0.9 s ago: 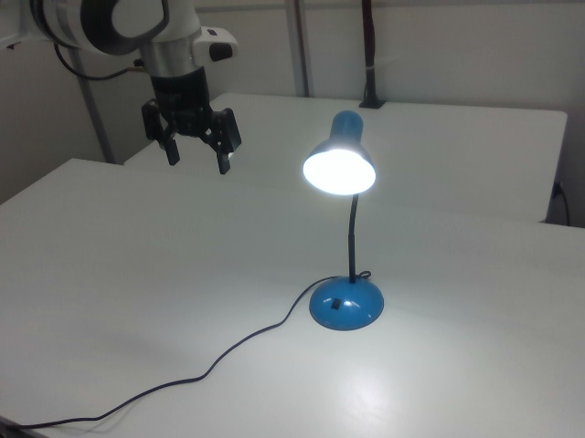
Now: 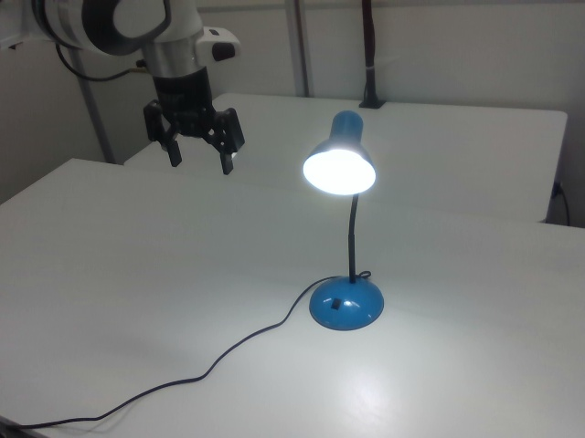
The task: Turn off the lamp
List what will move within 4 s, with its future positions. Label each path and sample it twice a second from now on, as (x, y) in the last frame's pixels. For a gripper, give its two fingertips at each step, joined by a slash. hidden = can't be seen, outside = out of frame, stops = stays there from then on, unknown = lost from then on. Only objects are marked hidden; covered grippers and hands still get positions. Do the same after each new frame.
gripper: (228, 172)/(181, 165) (273, 224)/(219, 224) (310, 282)/(306, 281) (330, 301)/(330, 301) (338, 310)/(337, 310) (336, 314)/(335, 314) (301, 344)/(300, 344) (220, 243)/(208, 240) (209, 170)/(163, 161)

